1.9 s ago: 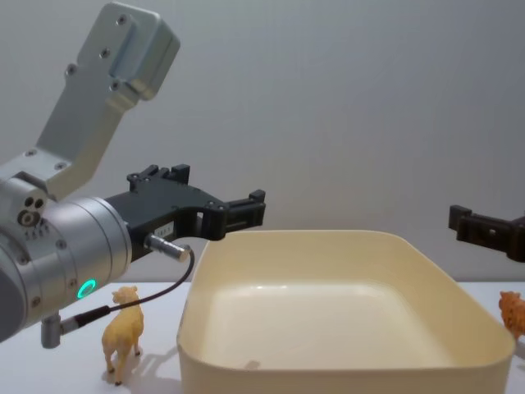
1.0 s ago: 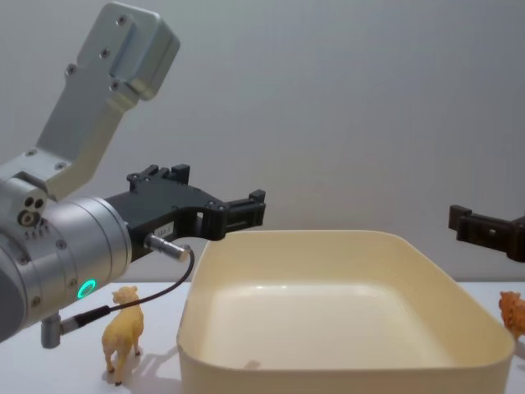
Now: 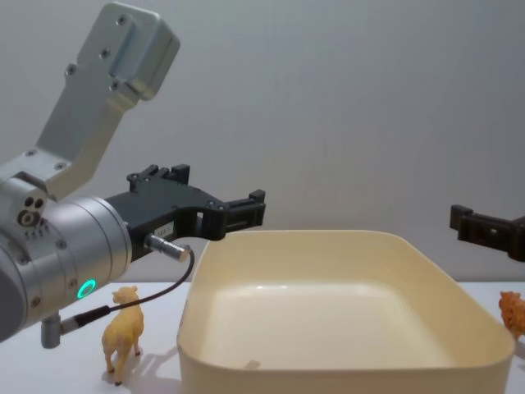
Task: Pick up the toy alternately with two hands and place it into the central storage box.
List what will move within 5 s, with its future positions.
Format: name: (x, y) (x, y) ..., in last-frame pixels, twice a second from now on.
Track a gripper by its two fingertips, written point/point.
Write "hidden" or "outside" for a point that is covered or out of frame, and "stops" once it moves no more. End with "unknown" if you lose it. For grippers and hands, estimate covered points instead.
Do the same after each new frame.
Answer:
black hippo toy: hidden hidden hidden hidden hidden hidden hidden hidden hidden (523, 164) (474, 187)
right gripper: (456, 218)/(523, 215) outside outside outside outside outside outside outside outside outside (460, 196)/(478, 190)

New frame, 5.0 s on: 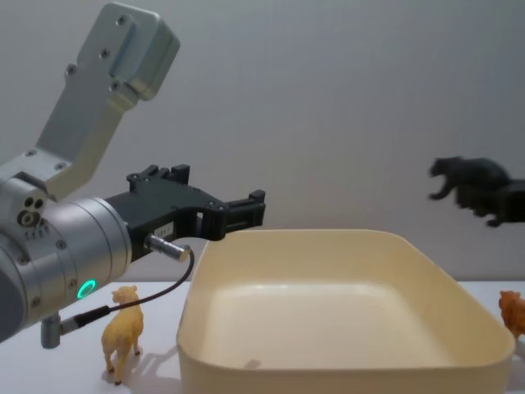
black hippo toy: (474, 187) (382, 310) (377, 333) stops
orange spotted leopard toy: (516, 314) (516, 314) (516, 314) (516, 314) (516, 314) (516, 314) (516, 314) (516, 314) (516, 314) (515, 301) (509, 238)
right gripper: (460, 196)/(478, 190) (370, 231)/(398, 224) (336, 243)/(384, 231) (395, 212)/(450, 202) (484, 227)/(523, 218) outside outside (502, 330)/(523, 318) (500, 328)/(523, 318) (509, 309)/(523, 302) (502, 245)/(523, 239)

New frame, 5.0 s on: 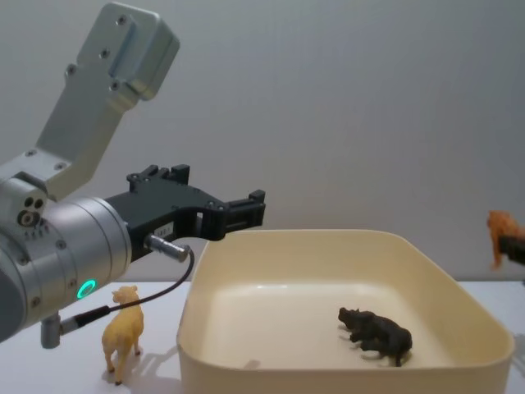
orange spotted leopard toy: (509, 238) (432, 269) (355, 299) (307, 318) stops
left gripper: (182, 175)/(258, 204) (182, 175)/(258, 204) (182, 175)/(258, 204) (182, 175)/(258, 204) (182, 175)/(258, 204) (177, 175)/(254, 202) (151, 182)/(228, 202) (93, 214)/(172, 225) (81, 239)/(158, 251) (75, 268)/(149, 281) (75, 292)/(148, 304)
right gripper: (502, 245)/(523, 239) (441, 236)/(466, 230) (379, 226)/(409, 221) (333, 220)/(374, 215) (375, 210)/(423, 204) (419, 199)/(474, 192) (441, 191)/(498, 185) (447, 188)/(505, 183) stops

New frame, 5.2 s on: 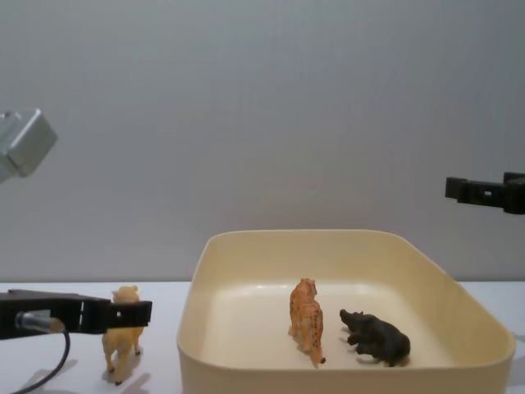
orange spotted leopard toy: (307, 318) (307, 318) (307, 318) (307, 318) (307, 318) (307, 318) (307, 318) (307, 318) (307, 318) (312, 321) (330, 330)
yellow calf toy: (123, 330) (123, 330) (123, 330) (122, 330) (119, 323) (117, 283) (113, 200) (158, 165) (213, 164) (234, 208) (249, 325)
left gripper: (75, 302)/(147, 313) (84, 312)/(151, 321) (94, 321)/(152, 328) (108, 324)/(143, 329) (113, 318)/(135, 323) (111, 280)/(133, 284) (108, 201)/(130, 204) (152, 165)/(173, 168) (206, 162)/(227, 165) (222, 177)/(247, 182) (221, 180)/(256, 190)

